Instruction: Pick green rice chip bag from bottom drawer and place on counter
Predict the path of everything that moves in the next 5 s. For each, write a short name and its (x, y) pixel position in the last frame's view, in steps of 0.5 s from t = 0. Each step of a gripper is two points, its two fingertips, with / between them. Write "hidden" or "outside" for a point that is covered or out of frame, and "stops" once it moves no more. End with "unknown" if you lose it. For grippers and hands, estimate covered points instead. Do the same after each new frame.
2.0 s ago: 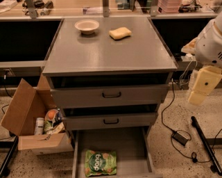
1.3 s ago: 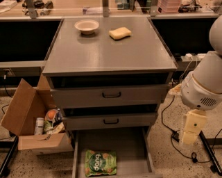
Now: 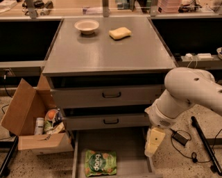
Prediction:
robot gripper: (145, 111)/(148, 155) (144, 115)/(146, 157) (142, 119)/(143, 159) (139, 123)/(140, 161) (135, 126)/(137, 162) (131, 129)/(134, 163) (127, 134)/(129, 166) (123, 138)/(125, 168) (121, 140)/(123, 169) (120, 142)/(121, 168) (119, 143)/(120, 167)

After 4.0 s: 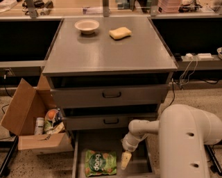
green rice chip bag: (101, 163) (101, 163) (101, 163) (101, 163) (101, 163) (100, 163) (100, 162) (105, 159) (106, 157) (106, 154) (106, 147)
robot gripper: (121, 140)/(123, 169) (120, 142)/(121, 168) (119, 143)/(120, 167) (113, 143)/(115, 168) (108, 145)/(111, 168) (106, 149)/(109, 168) (106, 154)/(108, 166) (110, 154)/(112, 163) (112, 153)/(114, 161) (111, 151)/(113, 158) (110, 144)/(113, 151)

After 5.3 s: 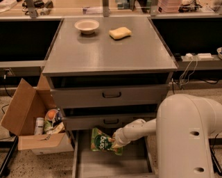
green rice chip bag: (105, 143) (105, 144) (106, 145) (106, 142) (109, 133) (113, 124) (113, 119) (115, 107) (116, 104) (117, 89) (118, 79)
robot gripper: (110, 140)/(112, 147) (110, 141)/(113, 149) (114, 143)/(116, 152) (115, 141)/(117, 149) (119, 133)/(121, 141) (124, 125)/(125, 132) (125, 119)/(126, 127) (127, 106)/(128, 114) (127, 104)/(128, 112) (128, 88)/(130, 96) (130, 77)/(131, 85)

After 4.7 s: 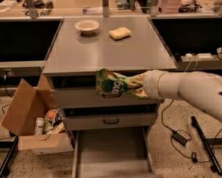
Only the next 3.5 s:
green rice chip bag: (117, 84) (118, 76) (121, 54) (124, 29) (126, 21) (127, 20) (127, 25) (128, 28)
robot gripper: (129, 83)/(130, 90) (131, 74)/(132, 82) (133, 52)/(134, 61) (136, 28)/(137, 38) (137, 21)/(138, 30) (136, 20)/(137, 28) (135, 24)/(137, 32) (135, 27)/(137, 35)

